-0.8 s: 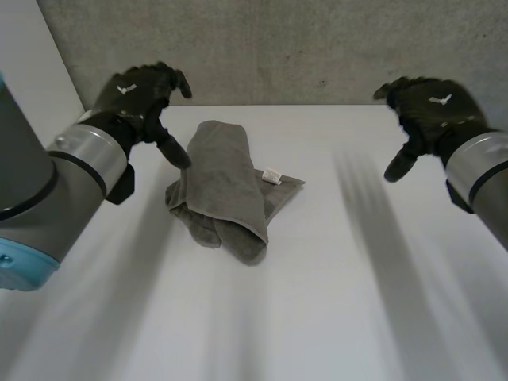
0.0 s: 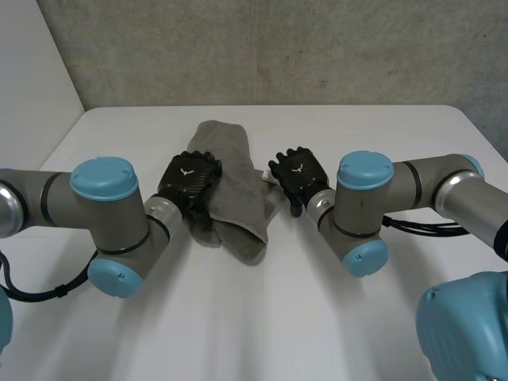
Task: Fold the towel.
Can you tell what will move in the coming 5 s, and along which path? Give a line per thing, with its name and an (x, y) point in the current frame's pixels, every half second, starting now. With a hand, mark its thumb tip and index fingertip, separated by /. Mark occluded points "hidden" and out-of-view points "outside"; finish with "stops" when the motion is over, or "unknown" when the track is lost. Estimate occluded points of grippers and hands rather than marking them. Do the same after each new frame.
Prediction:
gray towel: (226, 191) (232, 164) (238, 138) (239, 122) (260, 134) (259, 127) (258, 146) (259, 173) (259, 190) (264, 186) (281, 203)
left robot hand: (207, 226)/(218, 174) (182, 159)/(189, 116) (158, 92)/(159, 59) (121, 50)/(120, 21) (128, 65)/(131, 43) (121, 116)/(126, 99) (122, 164)/(129, 147) (127, 210)/(136, 190) (125, 234)/(135, 214) (112, 222)/(119, 203) (97, 205)/(105, 187)
right robot hand: (296, 214)/(274, 175) (320, 151)/(302, 119) (343, 87)/(330, 64) outside (403, 16)/(397, 0) (398, 86)/(386, 72) (410, 145)/(398, 130) (427, 196)/(417, 181) (441, 225)/(433, 211) (459, 202)/(452, 186) (488, 197)/(478, 182)

